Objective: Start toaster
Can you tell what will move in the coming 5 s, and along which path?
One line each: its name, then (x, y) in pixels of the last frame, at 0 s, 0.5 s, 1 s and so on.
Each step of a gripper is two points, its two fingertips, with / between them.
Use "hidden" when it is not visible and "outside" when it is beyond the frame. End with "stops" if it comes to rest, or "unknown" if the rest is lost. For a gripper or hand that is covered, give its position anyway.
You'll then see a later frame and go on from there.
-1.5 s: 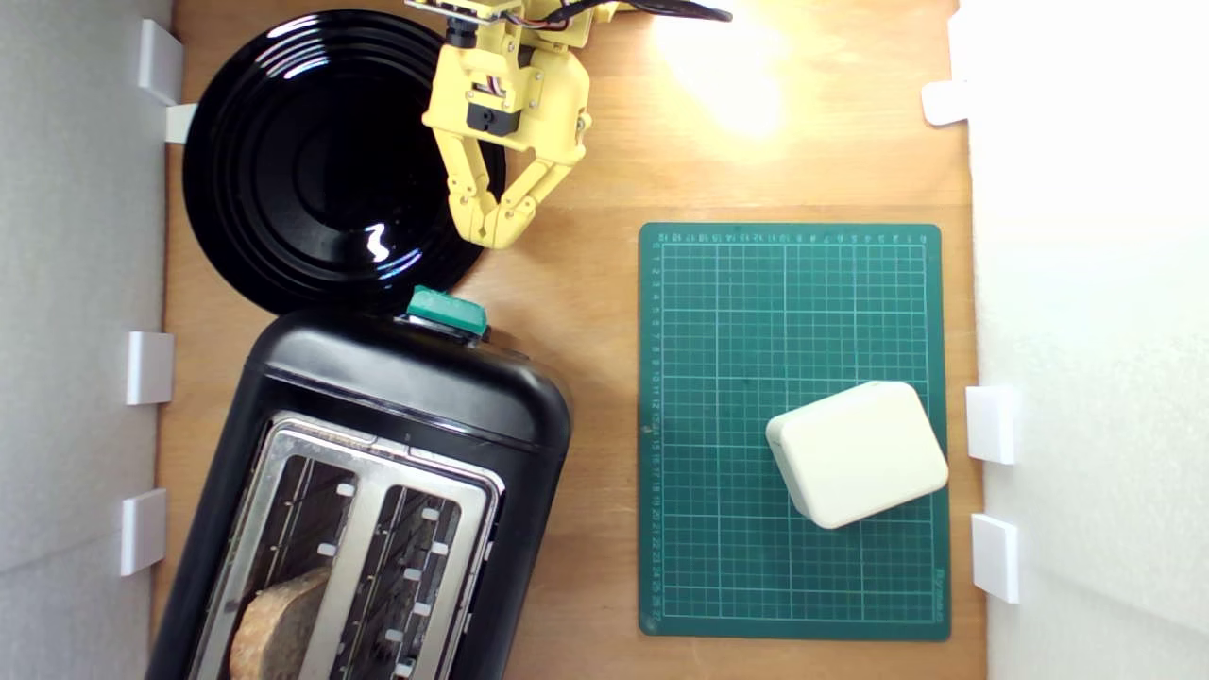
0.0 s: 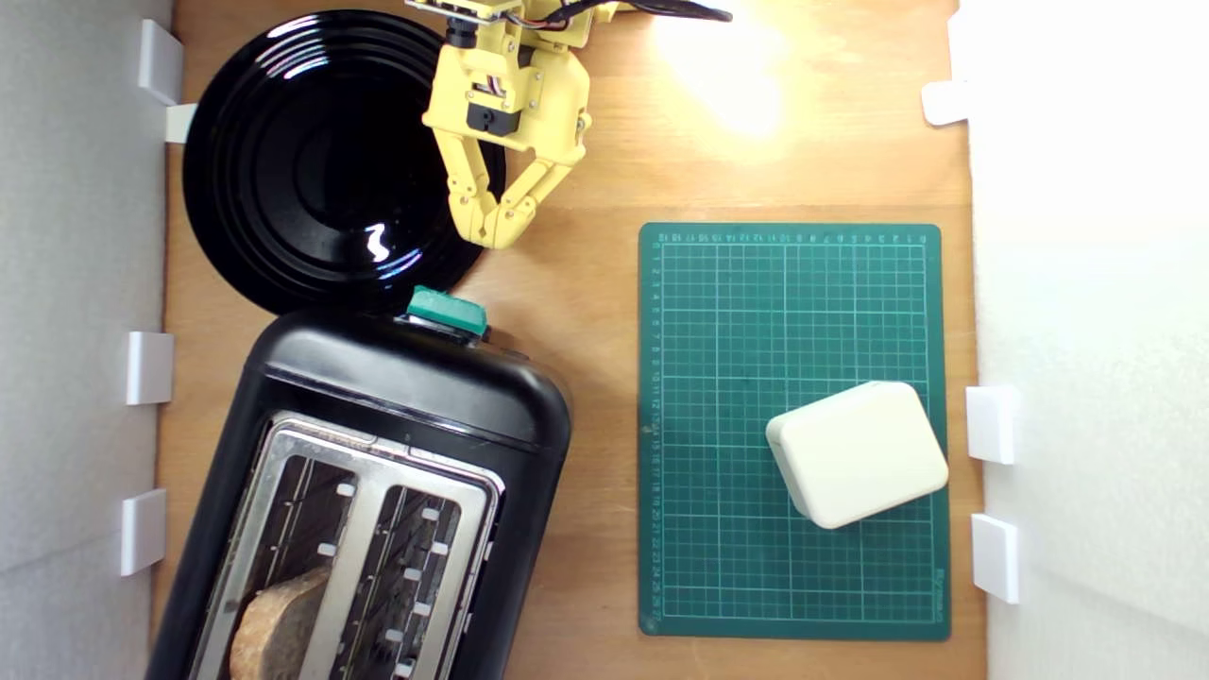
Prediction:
yellow gripper: (480, 242)/(491, 246) (476, 242)/(487, 246) (472, 242)/(484, 247) (468, 242)/(480, 247) (442, 262)/(453, 268) (448, 291)/(460, 295) (470, 290)/(481, 294) (475, 292)/(487, 296) (451, 306)/(463, 311) (432, 313)/(444, 319) (431, 317)/(443, 322)

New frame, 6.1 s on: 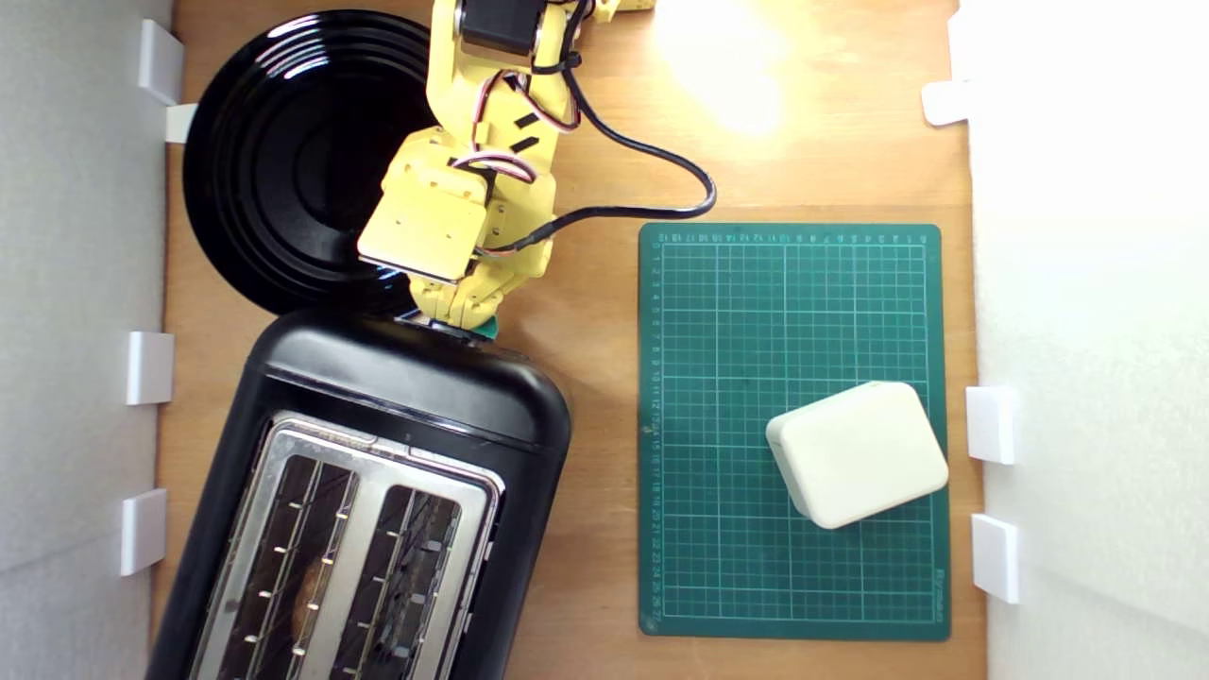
yellow gripper: (446, 323)/(457, 327) (448, 329)/(459, 332) (448, 329)/(459, 332) (448, 329)/(459, 332) (448, 330)/(459, 334) (427, 325)/(438, 330) (435, 292)/(447, 296) (467, 247)/(478, 251) (467, 244)/(478, 248) (473, 227)/(484, 231) (486, 214)/(497, 218)

